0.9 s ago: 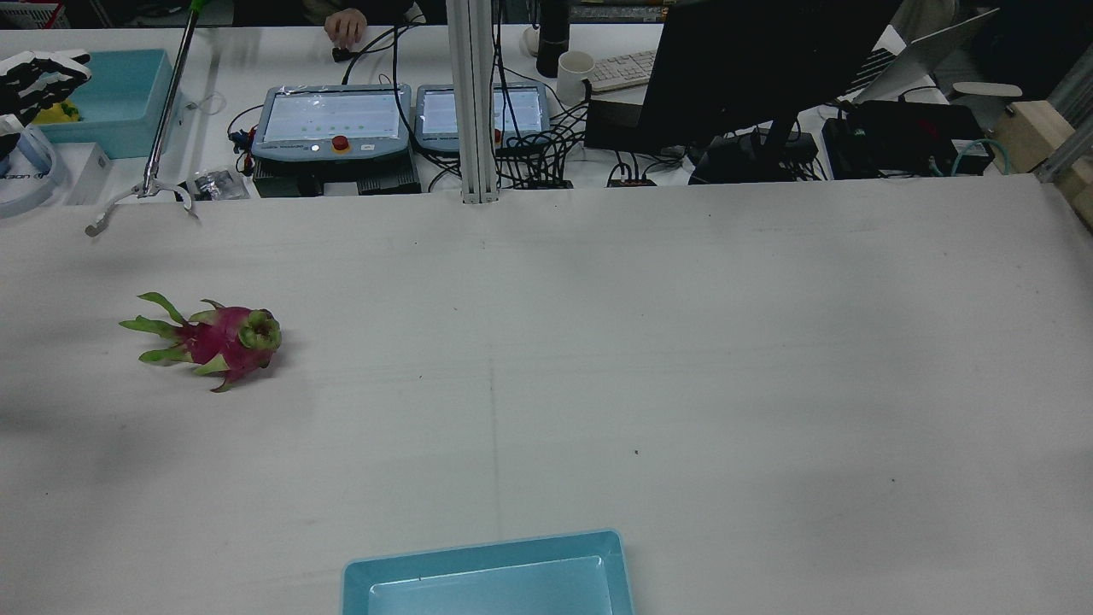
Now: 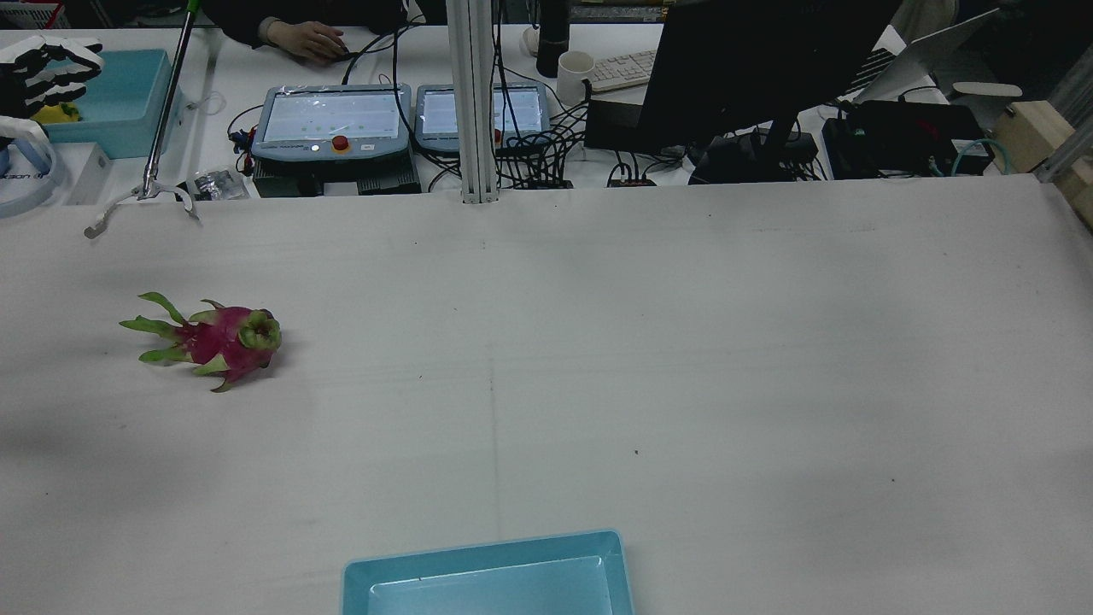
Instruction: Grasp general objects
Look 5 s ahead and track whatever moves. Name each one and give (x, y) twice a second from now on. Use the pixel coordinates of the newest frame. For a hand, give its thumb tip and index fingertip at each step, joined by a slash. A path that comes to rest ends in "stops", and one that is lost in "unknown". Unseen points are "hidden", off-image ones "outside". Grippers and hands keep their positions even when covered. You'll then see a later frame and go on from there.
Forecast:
pink dragon fruit: (219, 340) (219, 340) (219, 340) (219, 340) (220, 340) (220, 339) (219, 335) (220, 333) (233, 330) (281, 334) (368, 369)
white five-fingered robot hand: (41, 137)/(99, 72) (172, 241)/(217, 147) (232, 313)/(278, 200) (234, 345)/(284, 231) (241, 382)/(287, 273) (241, 402)/(283, 298) (229, 397)/(270, 297) (225, 392)/(254, 296) (246, 387)/(254, 296) (296, 386)/(306, 299) (384, 424)/(398, 329)

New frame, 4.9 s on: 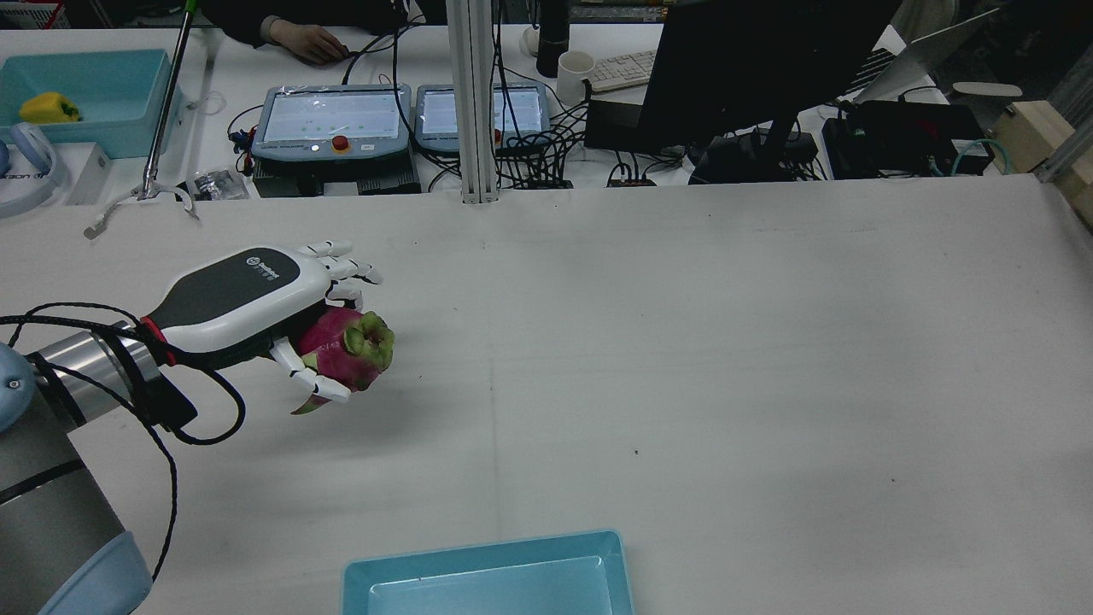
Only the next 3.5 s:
pink dragon fruit: (330, 345) (522, 465) (568, 547) (519, 593) (474, 610) hidden hidden (538, 606)
white five-fingered robot hand: (347, 396)/(359, 307) (535, 534)/(554, 417) (561, 597)/(598, 495) (494, 613)/(556, 545) (443, 613)/(517, 587) (458, 613)/(538, 597) (495, 601)/(577, 557) (529, 543)/(589, 441)

